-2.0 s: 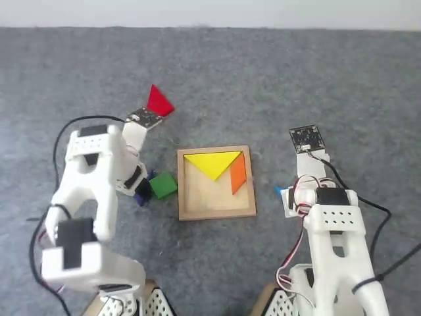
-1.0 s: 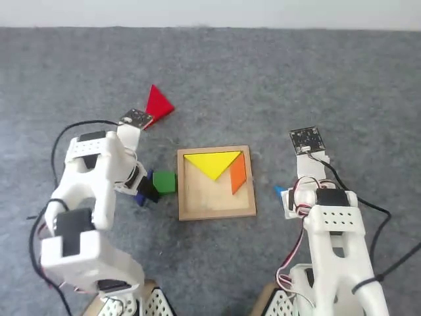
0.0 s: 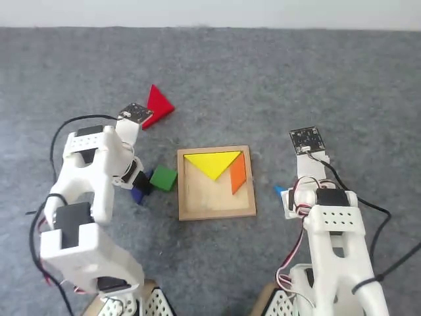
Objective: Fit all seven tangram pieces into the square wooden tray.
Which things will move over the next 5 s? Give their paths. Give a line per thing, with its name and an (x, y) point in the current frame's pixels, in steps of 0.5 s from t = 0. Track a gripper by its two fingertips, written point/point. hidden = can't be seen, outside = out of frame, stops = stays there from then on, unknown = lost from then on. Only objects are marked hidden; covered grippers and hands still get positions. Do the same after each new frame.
left gripper: (131, 181)/(149, 192) (132, 182)/(149, 193) (132, 182)/(149, 193) (132, 182)/(149, 193) (132, 182)/(149, 193) (129, 180)/(146, 189) (124, 177)/(142, 186) (129, 182)/(147, 192) stops

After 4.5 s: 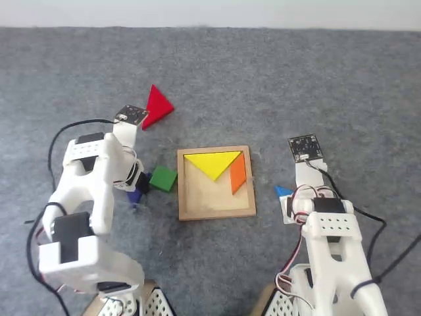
left gripper: (130, 183)/(146, 192) (130, 183)/(146, 192) (130, 183)/(146, 192) (130, 183)/(146, 192) (129, 182)/(145, 190) (121, 176)/(139, 183) (119, 179)/(138, 185) (121, 180)/(138, 186) stops

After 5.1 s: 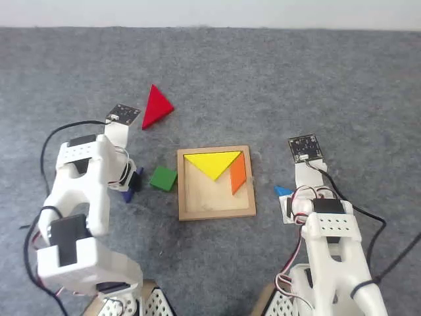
purple triangle: (129, 183) (129, 183) (133, 189) (167, 201) (225, 267) (225, 267) (225, 267) (225, 267) hidden hidden hidden
left gripper: (123, 180)/(139, 188) (123, 180)/(139, 188) (123, 183)/(137, 190) (132, 180)/(147, 186) (142, 180)/(155, 186) (121, 186)/(136, 190) (122, 191)/(137, 196) stops
right gripper: (293, 207)/(306, 205) (293, 207)/(306, 205) (293, 207)/(306, 205) (293, 207)/(307, 205) (294, 210)/(307, 208) (270, 230)/(281, 223) (240, 262)/(244, 244) (231, 275)/(230, 252) (225, 276)/(223, 253) stops

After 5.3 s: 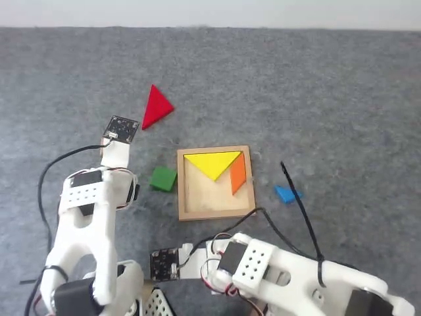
purple triangle: hidden hidden hidden hidden hidden (225, 196) (231, 197) (232, 189) (237, 188) stops
right gripper: (224, 275)/(223, 253) (224, 271)/(224, 250) (223, 266)/(225, 246) (223, 263)/(226, 242) (219, 255)/(224, 235) (222, 204)/(238, 194) (226, 199)/(244, 193) (224, 189)/(244, 187) (230, 187)/(252, 185) (239, 180)/(261, 177) (244, 183)/(262, 179)

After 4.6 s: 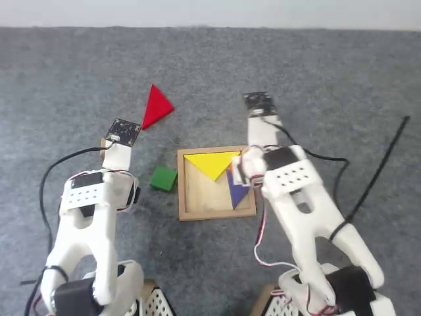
purple triangle: (237, 188) (237, 188) (237, 188) (239, 191) (238, 195) (236, 198) hidden (237, 199) (237, 199) hidden hidden
right gripper: (241, 179)/(262, 176) (244, 184)/(262, 180) (247, 190)/(262, 186) (247, 192)/(263, 189) (246, 196)/(262, 192) (238, 204)/(253, 198) (228, 202)/(241, 193) (224, 186)/(237, 177) (231, 192)/(244, 183) (230, 208)/(241, 197) (233, 205)/(244, 195)

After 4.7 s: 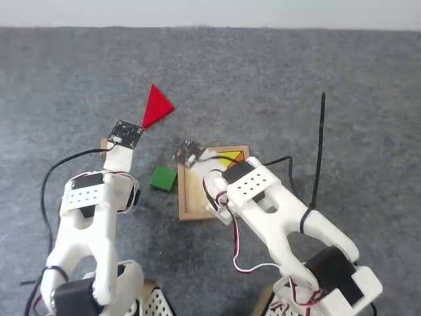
left gripper: (122, 194)/(138, 199) (122, 194)/(138, 199) (121, 196)/(136, 202) (116, 203)/(131, 208) (116, 201)/(132, 205) (113, 198)/(130, 202) (99, 181)/(123, 180) (99, 149)/(124, 152) (102, 135)/(121, 146) (101, 136)/(116, 149) (101, 138)/(115, 151)
right gripper: (226, 214)/(236, 202) (237, 200)/(249, 191) (248, 189)/(261, 182) (262, 194)/(275, 186) (283, 200)/(294, 190) (266, 195)/(278, 186) (251, 201)/(264, 194) stops

